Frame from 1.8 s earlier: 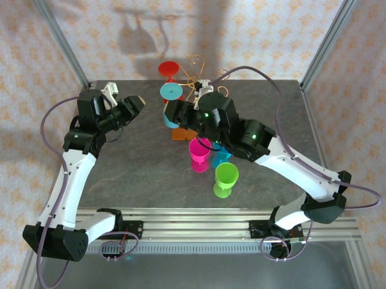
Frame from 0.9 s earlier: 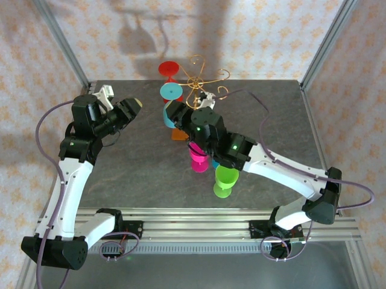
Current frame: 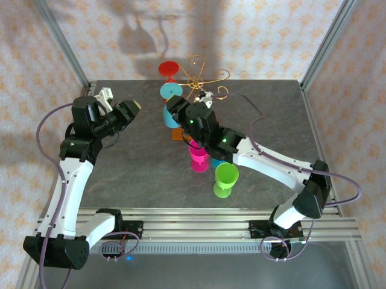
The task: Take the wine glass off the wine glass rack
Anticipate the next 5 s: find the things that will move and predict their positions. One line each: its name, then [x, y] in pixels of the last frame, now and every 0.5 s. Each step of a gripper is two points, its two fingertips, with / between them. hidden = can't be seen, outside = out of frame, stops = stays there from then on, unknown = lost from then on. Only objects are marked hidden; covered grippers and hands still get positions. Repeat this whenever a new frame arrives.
light blue wine glass: [172, 108] [172, 108] [172, 108] [173, 108] [175, 108] [177, 106] [177, 104] [175, 102] [173, 102] [170, 101] [168, 101]
robot's right gripper: [171, 99]/[176, 106] [172, 95]/[176, 101] [171, 97]/[174, 101] [172, 96]/[175, 100] [173, 95]/[175, 99] [174, 96]/[174, 96] [174, 95]/[174, 95] [174, 91]/[174, 91] [170, 91]/[170, 91] [168, 91]/[168, 91] [167, 90]/[167, 90]

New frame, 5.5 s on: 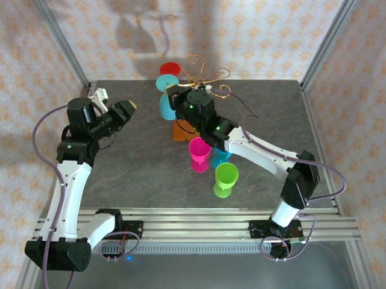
light blue wine glass: [168, 100] [169, 100] [173, 101] [176, 101] [179, 103] [182, 106] [183, 109] [183, 113] [179, 118] [167, 121] [160, 137]
robot's left gripper: [131, 110]/[134, 105] [131, 110]/[135, 106] [131, 110]/[135, 106] [130, 110]/[134, 105] [131, 111]/[134, 107] [131, 111]/[134, 107] [131, 111]/[134, 107] [130, 112]/[134, 108] [128, 118]/[132, 113] [124, 133]/[128, 129] [122, 158]/[127, 154]
robot's right gripper: [168, 88]/[168, 88] [170, 87]/[170, 87] [174, 87]/[174, 87] [178, 88]/[178, 88] [183, 89]/[183, 89] [185, 92]/[185, 92] [185, 96]/[185, 96] [185, 99]/[185, 99] [179, 105]/[179, 105] [168, 111]/[168, 111] [153, 136]/[153, 136]

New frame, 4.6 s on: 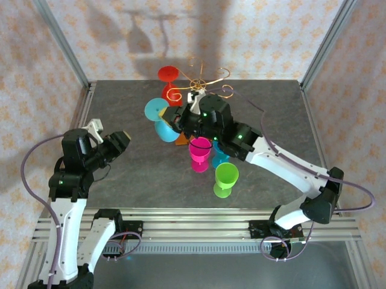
light blue wine glass: [164, 122] [158, 143] [157, 161] [160, 153] [163, 144] [162, 143] stops
robot's left gripper: [124, 140]/[128, 136] [122, 166]/[127, 162] [122, 180]/[127, 176] [122, 181]/[130, 174] [130, 175]/[137, 167] [134, 172]/[141, 164] [137, 170]/[141, 163] [138, 168]/[141, 163] [141, 164]/[141, 164] stops
robot's right gripper: [161, 115]/[161, 115] [151, 145]/[152, 145] [148, 168]/[148, 168] [157, 178]/[157, 178] [154, 169]/[154, 169] [152, 169]/[152, 169] [151, 170]/[151, 169] [147, 168]/[147, 168] [147, 169]/[147, 169] [147, 170]/[149, 168] [146, 167]/[152, 161]

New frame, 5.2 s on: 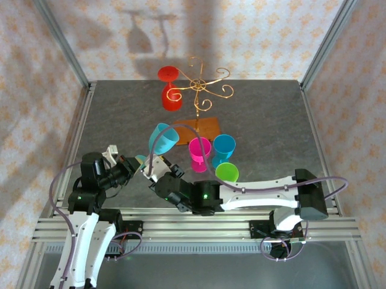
light blue wine glass: [159, 143] [159, 142] [156, 143] [156, 143] [155, 143] [155, 144] [156, 146] [164, 154] [178, 165] [192, 176] [194, 177]
robot's left gripper: [142, 162]/[142, 162] [142, 160]/[142, 160] [143, 162]/[143, 162] [143, 161]/[143, 161] [143, 160]/[143, 160] [143, 161]/[143, 161] [141, 162]/[142, 161] [136, 164]/[138, 160] [131, 163]/[134, 160] stops
robot's right gripper: [150, 165]/[156, 159] [145, 156]/[158, 145] [151, 135]/[166, 127] [148, 139]/[160, 132] [150, 140]/[156, 137] [150, 141]/[153, 140] [152, 142]/[152, 142] [158, 148]/[159, 148] [171, 170]/[171, 170] [186, 174]/[186, 174] [191, 175]/[191, 175]

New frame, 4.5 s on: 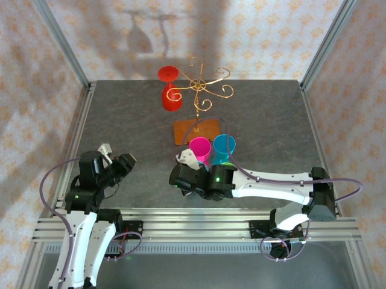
robot's left gripper: [130, 162]/[134, 158] [130, 162]/[134, 158] [130, 162]/[134, 158] [130, 162]/[134, 158] [130, 162]/[134, 158] [130, 161]/[134, 157] [130, 129]/[134, 124] [141, 81]/[145, 74] [154, 77]/[159, 70] [159, 77]/[163, 71] [162, 73]/[163, 71]
robot's right gripper: [186, 174]/[187, 174] [191, 175]/[191, 175] [191, 176]/[191, 176] [190, 179]/[195, 177] [188, 177]/[195, 174] [186, 169]/[197, 165] [203, 133]/[217, 131] [207, 112]/[220, 113] [203, 108]/[216, 109] stops

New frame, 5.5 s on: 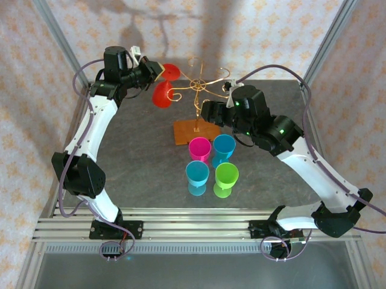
red wine glass: [165, 87] [171, 81] [171, 80] [171, 80] [170, 78] [173, 76] [176, 79] [175, 82] [166, 85] [142, 99] [114, 120]
robot's left gripper: [163, 69]/[163, 69] [165, 62]/[165, 62] [167, 63]/[167, 63] [166, 62]/[166, 62] [165, 59]/[165, 59] [167, 58]/[167, 58] [172, 60]/[172, 60] [170, 64]/[170, 64] [163, 67]/[163, 67] [140, 76]/[140, 76] [123, 103]/[123, 103]

